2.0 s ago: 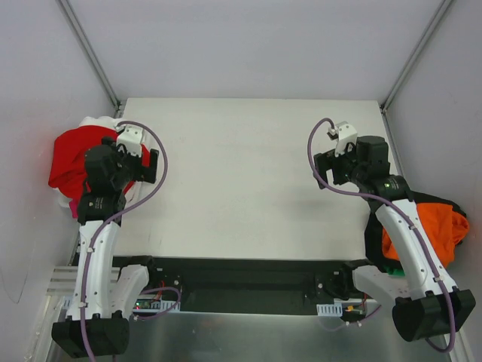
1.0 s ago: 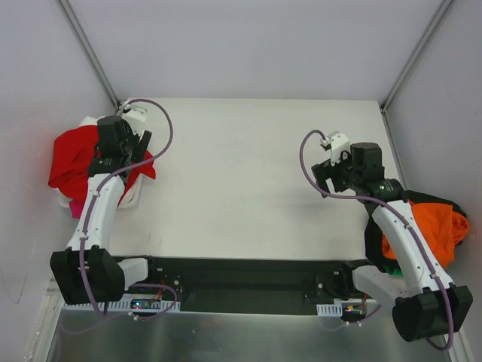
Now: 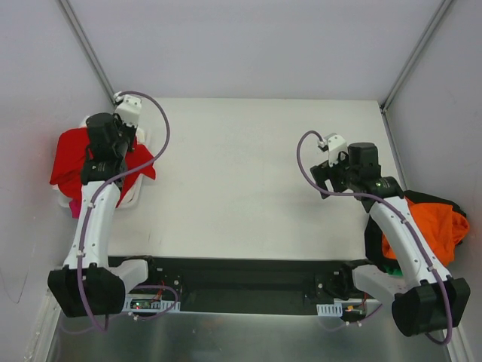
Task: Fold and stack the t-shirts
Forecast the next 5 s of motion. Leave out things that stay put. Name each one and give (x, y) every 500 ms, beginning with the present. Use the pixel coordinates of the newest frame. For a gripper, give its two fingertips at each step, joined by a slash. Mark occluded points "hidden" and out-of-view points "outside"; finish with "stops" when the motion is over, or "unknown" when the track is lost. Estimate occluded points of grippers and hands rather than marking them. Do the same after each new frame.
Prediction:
red t-shirt: (98, 162) (122, 150) (157, 145) (195, 159) (202, 173) (218, 181) (228, 190) stops
robot's left gripper: (124, 130)/(125, 130) (139, 63)/(140, 63) (139, 18)/(139, 18) (183, 69)/(183, 69) (215, 106)/(215, 107) (278, 162)/(278, 162) (279, 172)/(291, 190) (201, 147)/(220, 166) (165, 151)/(187, 168) (143, 151)/(167, 164) (147, 150)/(169, 163)
robot's right gripper: (317, 185)/(339, 172) (318, 171)/(342, 159) (316, 171)/(340, 160) (316, 166)/(340, 157) (314, 167)/(338, 157) (316, 167)/(340, 158) (317, 172)/(340, 162) (296, 182)/(316, 166) (265, 192)/(276, 172) (243, 206)/(250, 184) (226, 210)/(232, 189)

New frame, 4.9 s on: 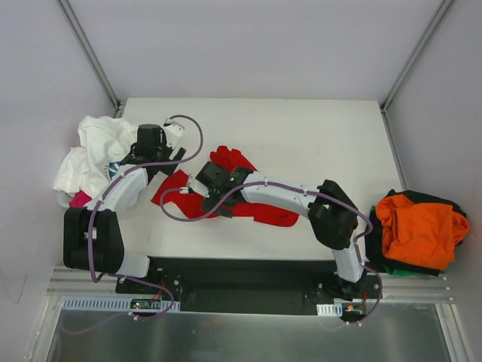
robot's left gripper: (147, 150)/(169, 163) (148, 150)/(170, 164) (149, 151)/(171, 165) (149, 153)/(171, 166) (149, 154)/(171, 168) (150, 156)/(172, 169) (160, 163)/(180, 177) (166, 176)/(184, 191) (167, 171)/(184, 184) (168, 169)/(185, 182) (172, 164)/(188, 175)
robot's right gripper: (227, 210)/(232, 188) (223, 210)/(228, 190) (216, 215)/(221, 194) (219, 216)/(223, 195) (224, 205)/(225, 196) (230, 200)/(230, 200) (256, 185)/(256, 185) (274, 173)/(274, 173) (283, 176)/(283, 176) stops

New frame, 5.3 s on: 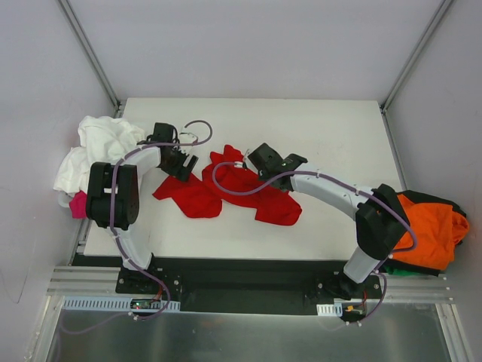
red t-shirt: (232, 189) (232, 189) (235, 185) (243, 174) (251, 168) (254, 170) stops
robot's left gripper: (173, 170)/(188, 179) (180, 176)/(184, 178) (180, 176)/(180, 176) (166, 137)/(167, 137) (167, 143)/(167, 143) (171, 148)/(171, 148) (176, 154)/(176, 154) (176, 155)/(177, 155) (177, 157)/(177, 157) stops
robot's right gripper: (287, 177)/(287, 177) (287, 177)/(287, 177) (298, 172)/(298, 172) (329, 136)/(329, 136) (345, 140)/(345, 140) (325, 156)/(339, 141) (273, 191)/(279, 177) (256, 199)/(260, 187) (246, 206)/(252, 190) (245, 209)/(253, 189) (246, 203)/(252, 189)

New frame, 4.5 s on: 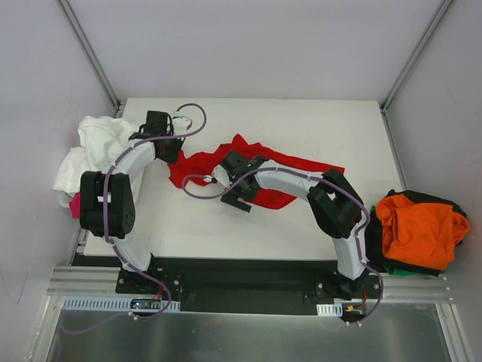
red t-shirt: (256, 170) (256, 170) (256, 170) (257, 169) (251, 158) (252, 143) (252, 128) (247, 124) (240, 126) (237, 120) (231, 125)
robot's left gripper: (177, 159)/(177, 159) (177, 161)/(177, 161) (177, 162)/(177, 162) (177, 163)/(177, 163) (172, 134)/(173, 134) (165, 107)/(166, 107) (156, 87)/(157, 88) (131, 65)/(131, 65) (118, 51)/(119, 51) (109, 44)/(110, 44) (83, 45)/(84, 46)
robot's right gripper: (245, 208)/(253, 188) (246, 204)/(252, 190) (249, 200)/(250, 196) (260, 196)/(260, 196) (301, 142)/(301, 142) (329, 113)/(329, 113) (362, 85)/(362, 85) (382, 76)/(382, 76) (379, 94)/(379, 94) (391, 92)/(391, 92) (406, 89)/(406, 89)

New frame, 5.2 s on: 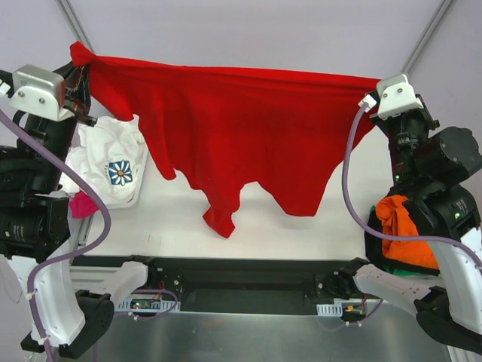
red t-shirt: (228, 130) (233, 138) (237, 145) (237, 139) (241, 146) (249, 149) (254, 147) (256, 144) (258, 141) (261, 133) (255, 159)
robot's left gripper: (78, 53)/(78, 53) (71, 78)/(71, 78) (84, 78)/(85, 78) (91, 61)/(92, 61) (101, 73)/(101, 73) (127, 84)/(127, 85) (142, 81)/(142, 81) (151, 81)/(151, 81) (160, 80)/(160, 80) (163, 69)/(169, 71) (139, 68)/(168, 75)
robot's right gripper: (407, 87)/(407, 87) (420, 92)/(420, 92) (415, 96)/(415, 96) (414, 97)/(414, 97) (415, 101)/(415, 101) (395, 107)/(395, 107) (393, 102)/(393, 102) (372, 100)/(372, 100) (355, 89)/(355, 89) (359, 78)/(359, 78) (363, 91)/(382, 70)

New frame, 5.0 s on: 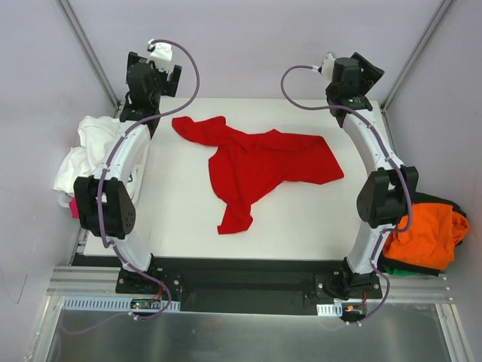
red t-shirt: (255, 161) (255, 161) (255, 161) (255, 161) (255, 161) (254, 162) (251, 164) (248, 167) stops
robot's left gripper: (140, 68)/(169, 76) (183, 113)/(206, 129) (197, 181)/(211, 204) (210, 185)/(221, 207) (216, 172)/(228, 193) (210, 167)/(223, 187) (191, 170)/(204, 190) (179, 159)/(193, 179) (188, 143)/(205, 165) (195, 184)/(208, 208) (206, 206)/(213, 233)
robot's right gripper: (362, 92)/(381, 71) (327, 130)/(344, 109) (325, 185)/(339, 165) (324, 185)/(337, 166) (323, 187)/(336, 169) (322, 186)/(334, 168) (321, 186)/(334, 168) (321, 185)/(333, 166) (318, 188)/(330, 170) (325, 186)/(338, 167) (341, 176)/(358, 159)

